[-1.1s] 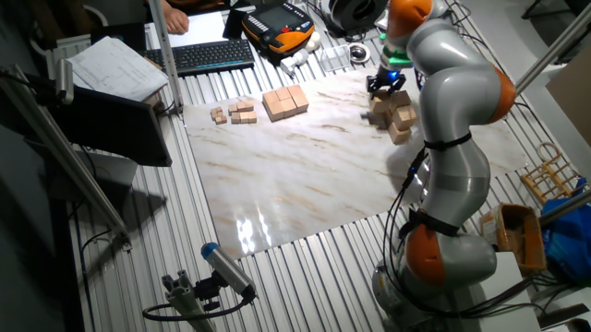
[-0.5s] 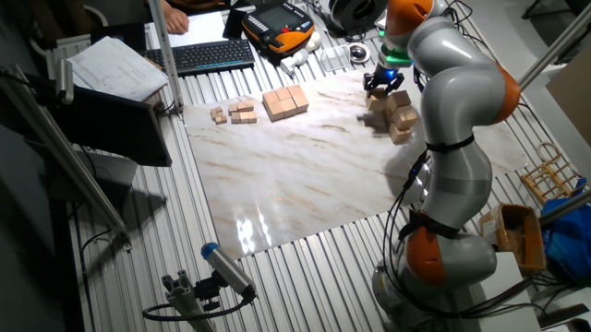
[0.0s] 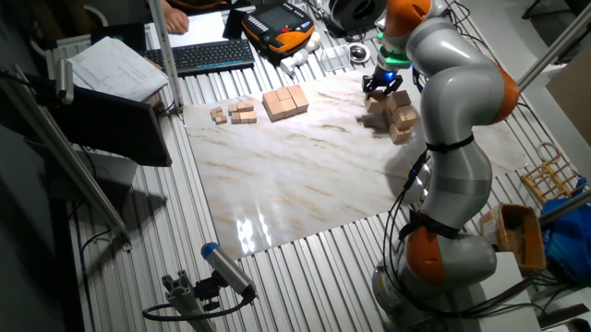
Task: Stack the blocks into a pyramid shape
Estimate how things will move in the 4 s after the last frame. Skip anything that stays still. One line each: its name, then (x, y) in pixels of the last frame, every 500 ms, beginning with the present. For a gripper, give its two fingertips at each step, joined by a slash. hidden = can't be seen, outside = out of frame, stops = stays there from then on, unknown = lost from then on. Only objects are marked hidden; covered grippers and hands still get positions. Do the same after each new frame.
wooden cube block: (375, 101) (387, 101) (402, 95) (408, 96) (407, 100) stops
gripper: (366, 99)/(380, 99) (377, 98)/(391, 98) (393, 92)/(407, 90) (398, 93)/(412, 91) (398, 97)/(412, 94) (397, 99)/(411, 96) (397, 99)/(411, 97) (393, 95)/(416, 91) (392, 86)/(412, 83)

